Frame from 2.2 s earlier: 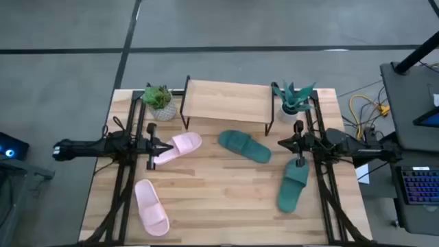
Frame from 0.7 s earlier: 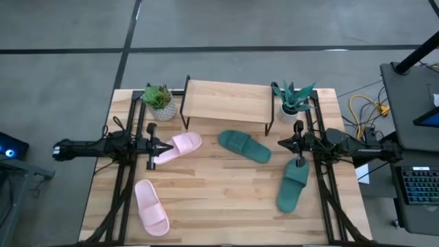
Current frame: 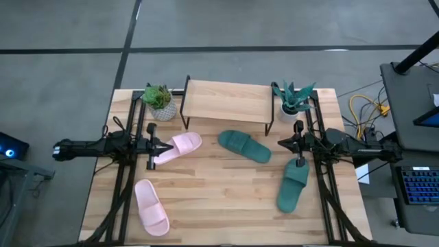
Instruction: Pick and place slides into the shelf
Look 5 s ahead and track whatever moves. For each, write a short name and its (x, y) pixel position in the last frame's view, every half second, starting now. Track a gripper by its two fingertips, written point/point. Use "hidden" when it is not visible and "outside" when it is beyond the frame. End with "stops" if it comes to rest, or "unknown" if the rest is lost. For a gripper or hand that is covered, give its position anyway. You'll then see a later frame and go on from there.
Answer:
robot's left gripper: (174, 148)/(174, 148) (174, 148)/(174, 148) (174, 148)/(174, 148) (174, 148)/(174, 148) (174, 148)/(174, 148) (172, 146)/(172, 146) (170, 137)/(170, 144) stops
robot's right gripper: (277, 142)/(277, 142) (277, 142)/(277, 142) (277, 142)/(277, 142) (277, 142)/(277, 142) (278, 142)/(278, 142) (283, 136)/(283, 136) (271, 139)/(271, 131) (273, 156)/(274, 148) (282, 175)/(284, 169) (286, 188)/(288, 183) (290, 183)/(291, 178)

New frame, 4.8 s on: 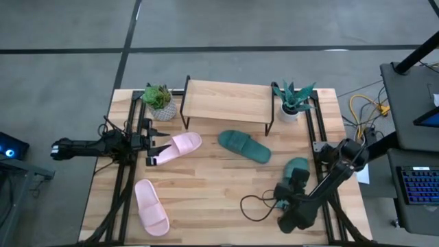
green slide sandal: (292, 185) (292, 184) (289, 182) (276, 174) (262, 166) (243, 133) (221, 104) (219, 92) (222, 92) (222, 91) (210, 91)
robot's left gripper: (172, 137)/(172, 146) (174, 139)/(175, 147) (175, 139)/(175, 148) (174, 138)/(175, 147) (170, 134)/(171, 143) (168, 133)/(169, 142) (167, 132)/(168, 141) stops
robot's right gripper: (289, 184)/(291, 179) (291, 181)/(292, 176) (293, 176)/(294, 173) (294, 174)/(294, 174) (270, 161)/(270, 161) (248, 118)/(248, 118) (225, 90)/(225, 90) (223, 78)/(223, 78) (228, 75)/(228, 75) (222, 79)/(222, 79) (213, 77)/(213, 77)

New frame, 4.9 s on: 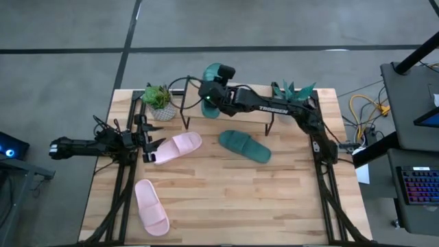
green slide sandal: (212, 91) (202, 93) (204, 93) (204, 96) (204, 100) (204, 103) (207, 102) stops
robot's right gripper: (215, 77)/(215, 77) (204, 80)/(204, 80) (205, 81)/(206, 81) (204, 85)/(205, 81) (204, 89)/(206, 82) (205, 93)/(205, 86) (206, 93)/(207, 86) (206, 95)/(208, 89) (209, 98)/(210, 91) (212, 101)/(214, 92) (216, 132)/(215, 124)

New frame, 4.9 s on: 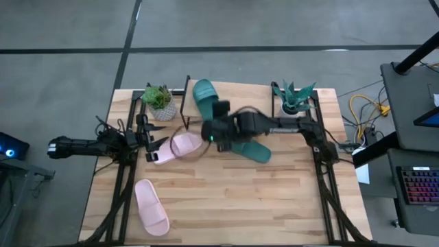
green slide sandal: (208, 104) (208, 104) (208, 104) (208, 104) (208, 104) (208, 104) (206, 103) (202, 101) (199, 99) stops
robot's left gripper: (168, 129)/(170, 138) (169, 130)/(170, 138) (178, 134)/(179, 143) (201, 113)/(203, 121) (203, 97)/(206, 105) (202, 90)/(204, 97) (201, 90)/(202, 94) (199, 90)/(199, 90) (194, 87)/(194, 88) (196, 87)/(195, 91) (199, 89)/(198, 98)
robot's right gripper: (215, 128)/(214, 118) (220, 139)/(219, 132) (237, 125)/(242, 118) (255, 113)/(263, 107) (253, 119)/(259, 113) stops

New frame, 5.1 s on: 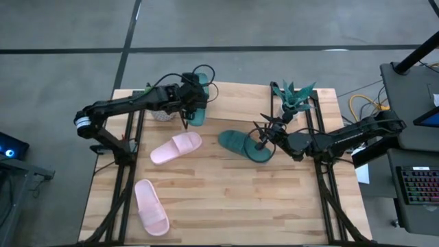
green slide sandal: (244, 146) (244, 146) (244, 146) (244, 146) (244, 146) (244, 146) (242, 146) (241, 145) (238, 145) (231, 142) (225, 140)
robot's left gripper: (198, 87)/(197, 97) (191, 92)/(190, 102) (188, 86)/(188, 96) (199, 104)/(200, 115) (189, 119)/(190, 130) (182, 117)/(183, 129) (183, 119)/(184, 131) (183, 119)/(184, 131) (183, 120)/(185, 131) (184, 121)/(185, 132) (196, 128)/(195, 139)
robot's right gripper: (253, 121)/(259, 115) (253, 121)/(259, 115) (253, 121)/(259, 115) (251, 125)/(256, 118) (247, 150)/(246, 143) (243, 154)/(242, 149) (243, 143)/(242, 140) (243, 145)/(241, 141) (237, 146)/(236, 143) (227, 134)/(227, 134) (225, 132)/(225, 132)

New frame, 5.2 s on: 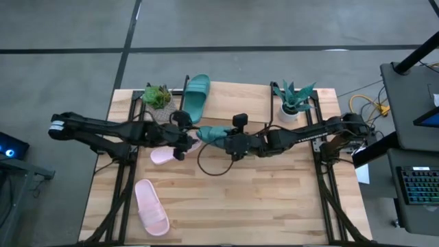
green slide sandal: (224, 139) (224, 138) (225, 135) (221, 137) (219, 145) (220, 150) (223, 151) (226, 144) (226, 128) (226, 113) (222, 109)
robot's left gripper: (200, 128)/(199, 138) (203, 127)/(202, 134) (200, 131)/(200, 132) (198, 132)/(198, 133) (197, 137)/(197, 138) (200, 139)/(200, 140) (201, 138)/(202, 139) (205, 137)/(205, 139) (194, 117)/(198, 131) (192, 116)/(196, 130) (185, 110)/(190, 124)
robot's right gripper: (224, 131)/(224, 131) (222, 130)/(222, 130) (226, 126)/(226, 124) (243, 153)/(244, 144) (254, 167)/(254, 160) (250, 167)/(250, 155) (248, 170)/(247, 159) (245, 159)/(245, 156) (245, 144)/(246, 141) (234, 128)/(234, 126) (224, 120)/(224, 118)

